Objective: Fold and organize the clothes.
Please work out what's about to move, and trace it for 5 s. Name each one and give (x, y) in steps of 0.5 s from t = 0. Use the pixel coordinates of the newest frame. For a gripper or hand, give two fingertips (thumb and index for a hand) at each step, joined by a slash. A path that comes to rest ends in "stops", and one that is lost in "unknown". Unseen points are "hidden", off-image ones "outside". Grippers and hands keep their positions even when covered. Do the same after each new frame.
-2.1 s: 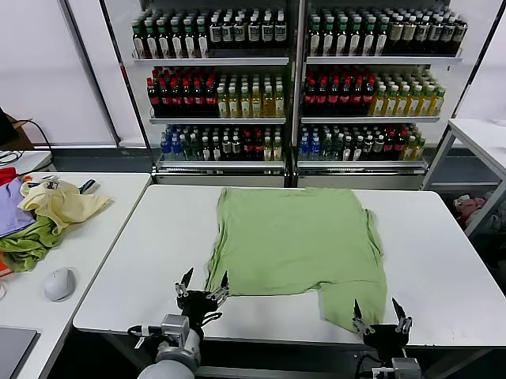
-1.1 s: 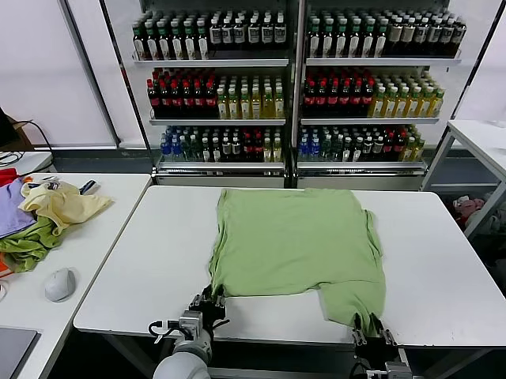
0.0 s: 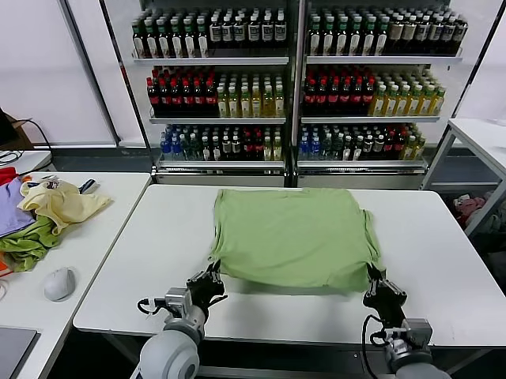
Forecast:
light green shirt: (294, 238) (293, 228) (291, 225) (291, 225) (291, 225) (291, 225) (291, 228) (296, 236) (295, 255) (293, 275) (292, 276)
robot's left gripper: (217, 260)/(219, 260) (216, 246)/(218, 246) (215, 241)/(219, 242) (202, 241)/(222, 245) (202, 246)/(230, 250) (213, 251)/(225, 252) (219, 256)/(221, 256) (220, 269)/(222, 269) (211, 288)/(213, 289) (206, 309)/(210, 310) (184, 292)/(208, 297)
robot's right gripper: (369, 252)/(367, 253) (364, 233)/(361, 234) (352, 227)/(349, 227) (369, 234)/(349, 236) (378, 251)/(349, 251) (369, 253)/(356, 253) (364, 257)/(361, 257) (377, 265)/(374, 265) (383, 289)/(380, 289) (381, 315)/(373, 316) (394, 283)/(364, 286)

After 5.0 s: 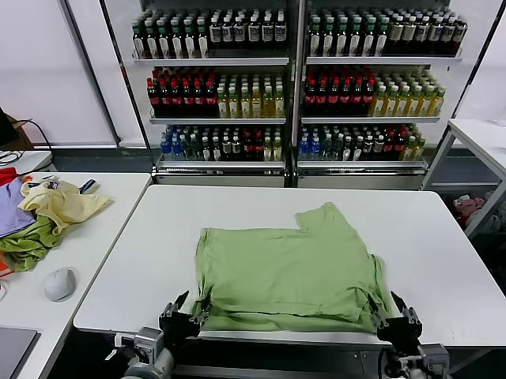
light green shirt: (292, 276) (290, 276) (290, 276) (290, 275) (289, 274) (288, 273) (288, 273) (289, 276) (290, 287) stops
human hand: outside (501, 149)/(504, 144) (482, 155)/(495, 150) (486, 163)/(498, 158) (489, 167)/(499, 162) (498, 160)/(504, 156) outside outside outside outside outside
robot's left gripper: (184, 292)/(208, 297) (185, 255)/(215, 258) (189, 228)/(216, 230) (195, 230)/(220, 231) (205, 234)/(215, 235) (210, 232)/(212, 232) (209, 227)/(211, 227) (209, 238)/(211, 238) (207, 258)/(209, 258) (201, 264)/(210, 265) (188, 271)/(216, 274)
robot's right gripper: (394, 283)/(364, 286) (378, 233)/(347, 234) (354, 204)/(328, 205) (347, 207)/(325, 209) (337, 215)/(329, 215) (330, 212)/(328, 212) (339, 205)/(337, 205) (361, 216)/(358, 216) (368, 246)/(366, 246) (375, 255)/(360, 255) (383, 257)/(351, 260)

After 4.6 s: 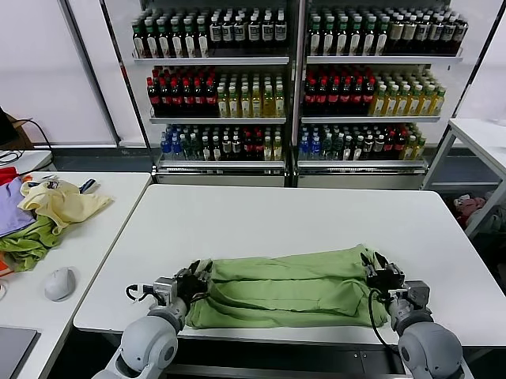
light green shirt: (290, 290) (290, 290) (286, 288) (266, 285) (233, 279) (232, 276) (247, 275) (258, 275) stops
robot's left gripper: (197, 263)/(210, 264) (186, 272)/(216, 275) (190, 281)/(210, 282) (186, 276)/(189, 275) (137, 253)/(140, 253) (177, 233)/(179, 232) (232, 235)/(234, 234) (272, 242)/(274, 242) (279, 250)/(296, 245) (234, 253)/(260, 246) (200, 266)/(229, 262)
robot's right gripper: (377, 255)/(359, 256) (383, 258)/(351, 260) (383, 257)/(351, 260) (382, 252)/(350, 254) (383, 247)/(351, 249) (384, 244)/(351, 246) (383, 242)/(350, 244) (382, 241)/(350, 244) (382, 240)/(350, 243) (382, 238)/(350, 241) (385, 237)/(353, 239)

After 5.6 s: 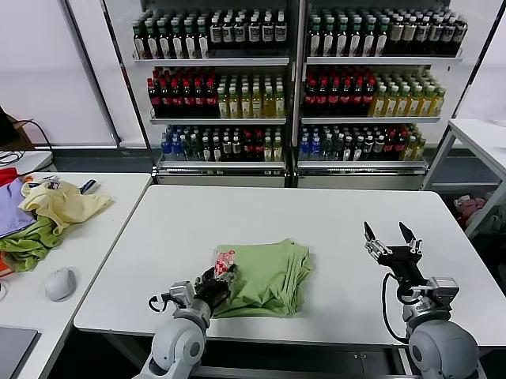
light green shirt: (260, 279) (247, 275) (234, 271) (168, 249) (203, 242) (249, 236) (268, 242) (273, 246) (273, 246) (280, 241) (295, 236)
robot's left gripper: (214, 275)/(235, 271) (223, 275)/(228, 273) (200, 255)/(201, 254) (149, 226)/(150, 224) (207, 216)/(208, 215) (280, 215)/(282, 214) (287, 216)/(304, 213) (218, 218)/(248, 217) (173, 235)/(206, 234) (165, 242)/(200, 241) (168, 245)/(203, 244)
robot's right gripper: (399, 225)/(365, 224) (403, 221)/(368, 220) (403, 222)/(368, 221) (393, 223)/(360, 222) (387, 222)/(354, 221) (387, 219)/(354, 218) (382, 219)/(350, 219) (348, 229)/(319, 230) (327, 240)/(299, 242) (319, 241)/(306, 242) (334, 227)/(330, 227)

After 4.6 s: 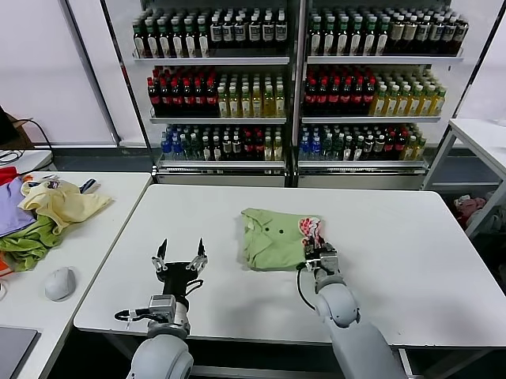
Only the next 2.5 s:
light green shirt: (281, 240) (299, 235) stops
robot's left gripper: (165, 243)/(199, 242) (170, 245)/(205, 245) (179, 244)/(214, 245) (185, 247)/(220, 248) (191, 251)/(226, 253) (190, 251)/(226, 253)
robot's right gripper: (320, 239)/(310, 240) (338, 222)/(332, 223) (360, 220)/(336, 223) (383, 233)/(349, 236) (389, 242)/(353, 244) (390, 248)/(354, 249)

